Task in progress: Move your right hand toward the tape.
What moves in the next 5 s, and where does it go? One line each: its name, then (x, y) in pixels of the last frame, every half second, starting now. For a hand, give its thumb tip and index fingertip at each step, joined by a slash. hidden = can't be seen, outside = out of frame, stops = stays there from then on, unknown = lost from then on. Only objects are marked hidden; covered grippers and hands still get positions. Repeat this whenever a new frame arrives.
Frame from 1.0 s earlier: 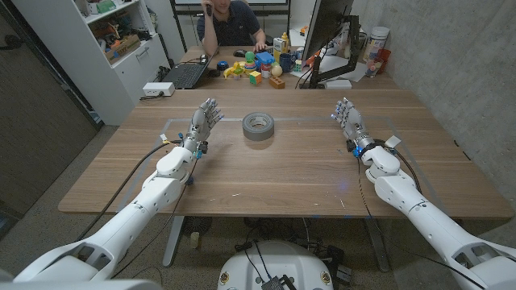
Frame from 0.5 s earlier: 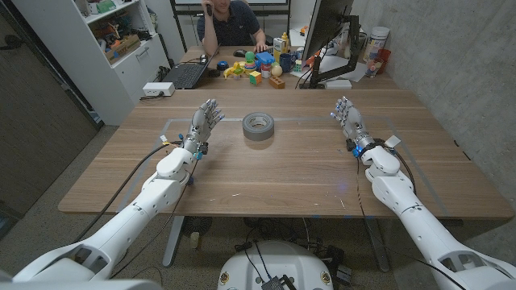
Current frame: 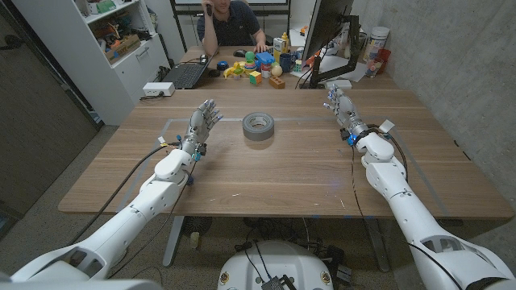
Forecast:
left robot hand: (206, 101)/(212, 100) (205, 101)/(211, 101) (204, 102)/(210, 102) (203, 103)/(210, 103) (203, 104)/(209, 103) (202, 105)/(207, 104) (201, 105)/(207, 104) (201, 106)/(207, 106) stops
right robot hand: (335, 85)/(329, 87) (322, 80)/(317, 77) (303, 74)/(300, 68) (284, 76)/(284, 66) (268, 81)/(271, 69) (252, 87)/(259, 71) (245, 97)/(253, 79) (242, 108)/(246, 89) (238, 117)/(240, 97) (235, 124)/(235, 104) (234, 126)/(234, 106)

